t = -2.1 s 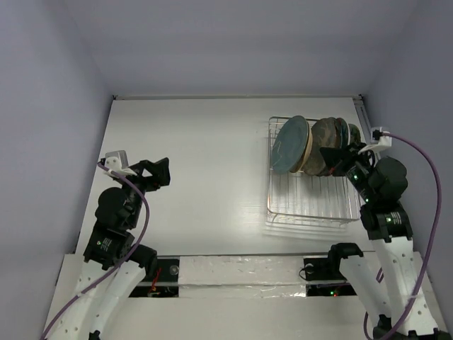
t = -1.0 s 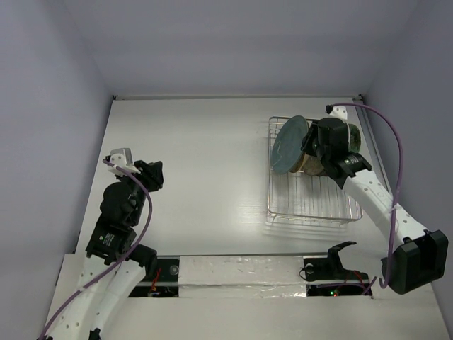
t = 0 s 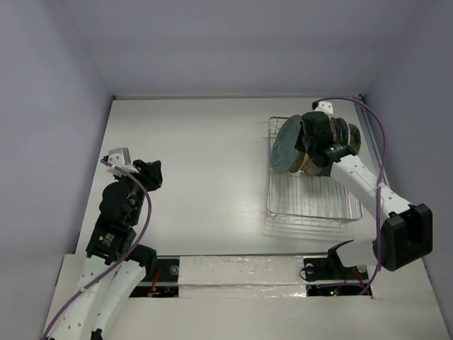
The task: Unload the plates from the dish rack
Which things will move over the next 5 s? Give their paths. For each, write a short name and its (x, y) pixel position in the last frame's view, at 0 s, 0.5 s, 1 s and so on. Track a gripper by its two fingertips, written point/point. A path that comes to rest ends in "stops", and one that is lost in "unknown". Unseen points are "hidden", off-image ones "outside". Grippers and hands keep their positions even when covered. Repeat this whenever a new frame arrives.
teal plate: (290, 144) (290, 144) (288, 123) (215, 130) (190, 155) (198, 170) stops
beige plate with bird: (299, 146) (299, 146) (299, 146) (299, 146) (299, 146) (299, 146) (299, 146) (299, 146) (300, 146) (302, 144) (291, 118)
right gripper: (296, 142)/(305, 147) (296, 139)/(301, 141) (299, 129)/(303, 131) (230, 125)/(233, 130) (205, 149)/(209, 153) (213, 168)/(220, 172) (227, 158)/(236, 166) (269, 139)/(274, 149) (293, 145)/(302, 149) (297, 142)/(302, 144) (301, 125)/(305, 128)

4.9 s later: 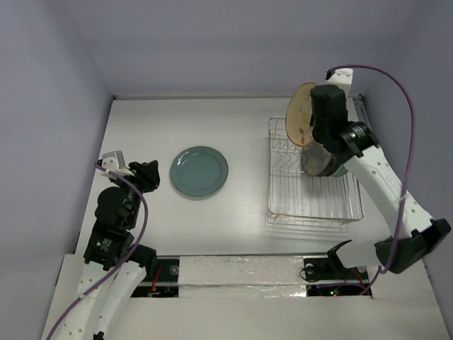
beige plate with bird: (303, 115) (219, 140) (199, 159) (199, 165) (200, 169) stops
grey plate with reindeer: (320, 147) (320, 147) (320, 147) (320, 147) (320, 147) (320, 147) (320, 147) (320, 147) (321, 146) (327, 142) (285, 126)
right gripper: (311, 123)/(315, 126) (240, 137)/(245, 142) (217, 157)/(222, 162) (215, 164)/(225, 169) (226, 165)/(241, 171) (296, 145)/(307, 154) (322, 152)/(333, 156) (320, 151)/(331, 154) (320, 148)/(326, 151) (328, 146)/(333, 148) (299, 128)/(304, 134)

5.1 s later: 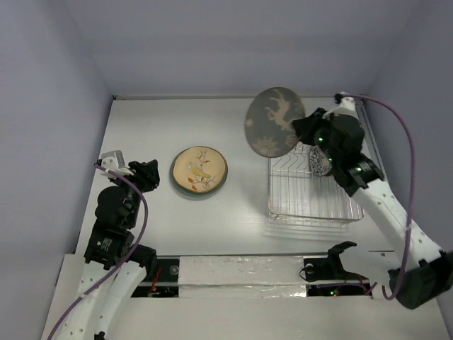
grey plate with reindeer: (275, 123) (202, 159) (199, 164) (201, 167) stops
white plate with dark floral rim: (326, 147) (326, 147) (326, 147) (326, 147) (326, 147) (326, 147) (326, 147) (326, 147) (326, 147) (326, 147) (320, 133)
right gripper: (292, 124)/(297, 130) (218, 153)/(224, 157) (211, 158)/(221, 163) (208, 160)/(224, 167) (236, 148)/(244, 158) (283, 139)/(286, 150) (321, 150)/(331, 154) (323, 151)/(334, 155) (326, 152)/(336, 155) (325, 149)/(332, 151) (323, 143)/(328, 146)

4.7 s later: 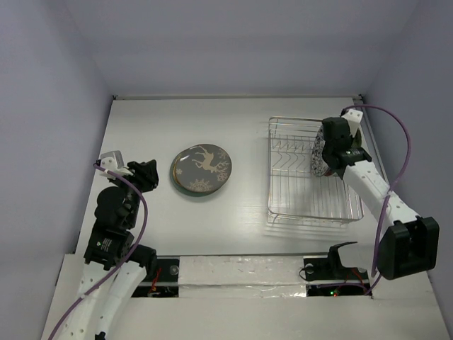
white plate with dark floral rim: (326, 147) (316, 124) (234, 141) (205, 157) (204, 165) stops
red plate with teal flower: (334, 147) (334, 147) (334, 147) (334, 147) (334, 147) (334, 147) (334, 147) (334, 147) (336, 146) (311, 129) (245, 141)
right gripper: (325, 147)/(330, 149) (323, 140)/(327, 144) (247, 147)/(253, 152) (218, 160)/(224, 164) (209, 171)/(223, 178) (268, 156)/(281, 165) (323, 144)/(335, 154) (326, 146)/(336, 152) (331, 146)/(338, 148) (315, 139)/(320, 143) (257, 152)/(262, 156)

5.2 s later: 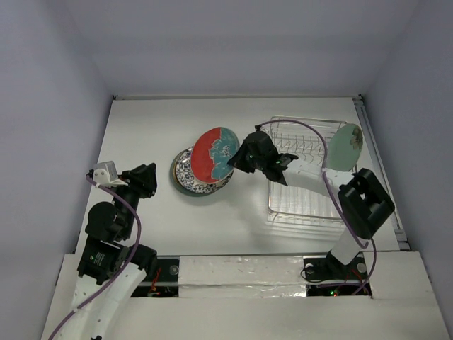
red plate with teal flower: (214, 155) (205, 160) (202, 165) stops
mint green plate with flower: (344, 149) (344, 149) (344, 149) (344, 149) (344, 149) (344, 149) (347, 134) (339, 110) (236, 138) (200, 157) (201, 161)
left gripper: (154, 164)/(155, 193) (154, 164)/(155, 193) (154, 164)/(155, 193) (153, 164)/(154, 193) (151, 165)/(153, 195) (154, 165)/(155, 194) (154, 165)/(155, 194) (155, 165)/(155, 194) (160, 164)/(160, 190) (162, 163)/(162, 188) (164, 164)/(164, 188)
right gripper: (227, 163)/(232, 166) (214, 169)/(221, 174) (214, 173)/(228, 180) (263, 156)/(266, 167) (346, 143)/(357, 154) (348, 147)/(356, 151) (350, 138)/(354, 140) (345, 123)/(349, 125) (253, 143)/(259, 147) (215, 162)/(221, 165) (209, 164)/(224, 171)

